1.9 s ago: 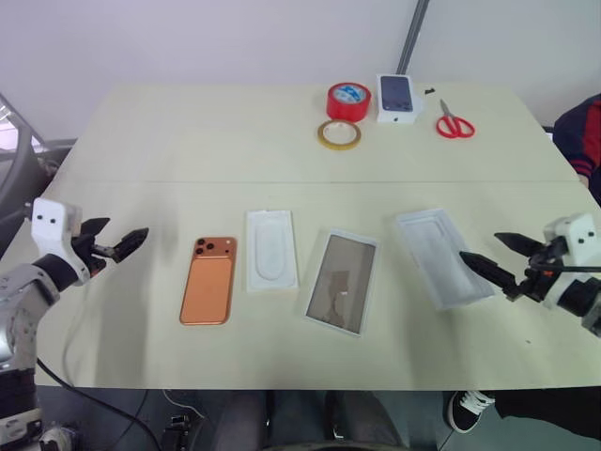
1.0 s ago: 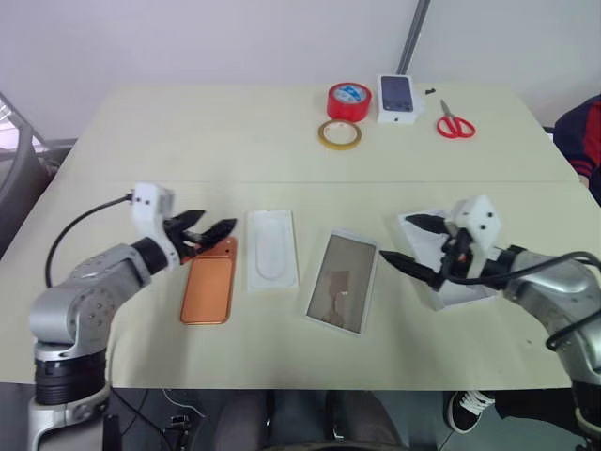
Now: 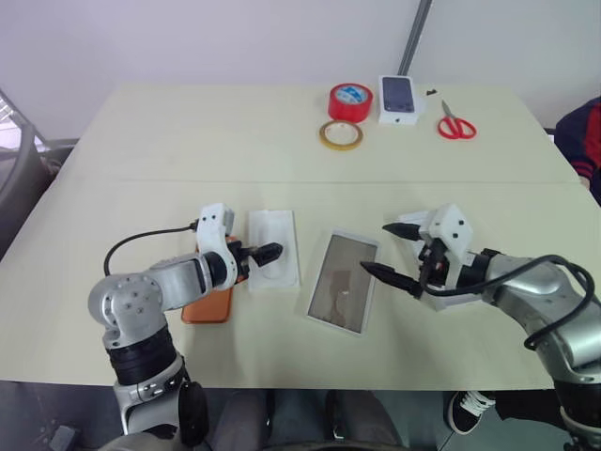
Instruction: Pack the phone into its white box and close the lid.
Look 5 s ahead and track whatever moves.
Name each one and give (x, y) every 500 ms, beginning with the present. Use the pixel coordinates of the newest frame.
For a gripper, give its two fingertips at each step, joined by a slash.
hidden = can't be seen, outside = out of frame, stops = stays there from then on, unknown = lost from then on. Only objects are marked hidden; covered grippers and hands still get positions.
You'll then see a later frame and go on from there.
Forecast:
white moulded insert tray: (271, 250) (272, 238) (273, 226) (280, 218) (298, 220) (309, 234) (311, 244) (313, 252) stops
white box base with brown interior: (342, 282) (341, 278) (340, 274) (330, 262) (316, 254) (313, 253) stops
left gripper: (283, 247)/(262, 252) (271, 236)/(259, 243) (260, 225)/(256, 235) (264, 218)/(262, 229) (282, 220)/(278, 229) (283, 237)/(275, 239) (269, 255)/(256, 244) (258, 274)/(240, 250) (227, 279)/(211, 267) (195, 284)/(182, 285) (219, 287)/(201, 291)
right gripper: (360, 263)/(382, 227) (352, 289)/(375, 256) (345, 314)/(368, 284) (344, 300)/(362, 271) (349, 279)/(358, 250) (343, 268)/(348, 245) (326, 253)/(330, 240) (312, 241)/(313, 237) (288, 254)/(289, 249) (265, 267)/(265, 262) (250, 274)/(250, 269)

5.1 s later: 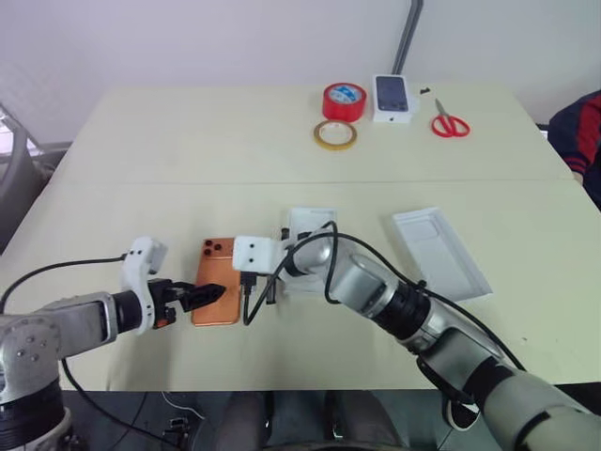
orange phone: (218, 281) (231, 278) (235, 275) (231, 272) (226, 275) (226, 278) (228, 260) (294, 231) (314, 247) stops
left gripper: (226, 288)/(208, 292) (238, 280)/(220, 287) (240, 272)/(223, 280) (254, 269)/(229, 278) (244, 263)/(224, 272) (228, 268)/(220, 274) (221, 253)/(214, 260) (287, 223)/(281, 230) (304, 235)/(297, 241) (277, 224)/(272, 230) (256, 239)/(252, 243)
right gripper: (248, 275)/(248, 270) (252, 275)/(252, 270) (254, 273)/(254, 268) (253, 274)/(253, 269) (249, 275)/(249, 270) (249, 276)/(249, 271) (263, 240)/(264, 235) (347, 251)/(349, 248) (370, 250)/(372, 247) (366, 249)/(368, 246) (356, 250)/(358, 246)

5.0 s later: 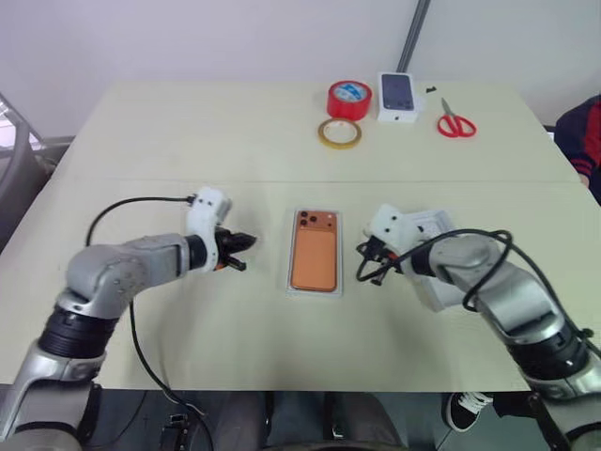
orange phone: (314, 250) (322, 251) (394, 277) (399, 280) (398, 279) (396, 277) (394, 277) stops
white box base with brown interior: (314, 253) (323, 253) (395, 278) (400, 281) (399, 280) (397, 279) (395, 278) stops
white box lid with orange phone picture: (444, 257) (448, 259) (458, 264) (461, 263) (460, 262) (460, 261) (419, 262) (369, 263) (348, 265) (385, 274) (383, 280)
left gripper: (256, 239)/(252, 243) (297, 252)/(294, 256) (364, 281)/(362, 284) (355, 280)/(353, 283) (337, 272)/(335, 276) (319, 265)/(316, 269) (315, 256)/(312, 259) (311, 239)/(308, 242) (335, 241)/(331, 246) (367, 251)/(364, 255) (332, 268)/(329, 272)
right gripper: (356, 250)/(358, 246) (347, 257)/(348, 254) (415, 276)/(416, 272) (422, 278)/(425, 276) (423, 276)/(429, 277) (424, 274)/(433, 278) (393, 261)/(402, 268) (350, 252)/(360, 261) (348, 242)/(354, 250) (421, 241)/(424, 244) (421, 274)/(423, 271)

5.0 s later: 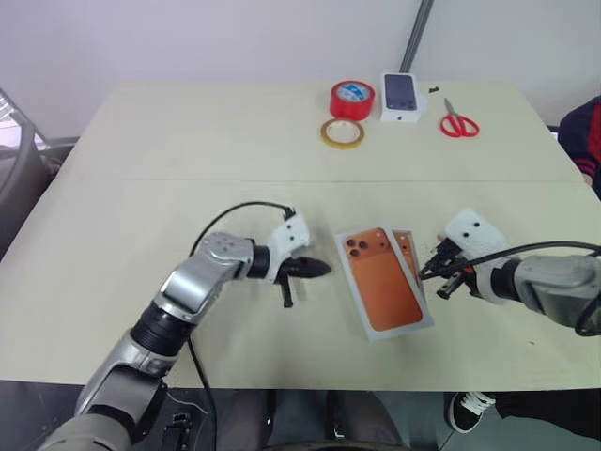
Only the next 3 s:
white box lid with orange phone picture: (383, 280) (397, 272) (402, 272) (397, 272) stops
left gripper: (332, 268)/(329, 272) (362, 262)/(359, 265) (366, 259)/(363, 262) (363, 259)/(360, 261) (357, 245)/(354, 248) (369, 238)/(366, 241) (361, 229)/(359, 232)
right gripper: (421, 274)/(423, 271) (424, 279)/(425, 275) (427, 278)/(428, 274) (423, 277)/(424, 273) (421, 271)/(423, 267) (415, 293)/(417, 290) (409, 291)/(412, 288)

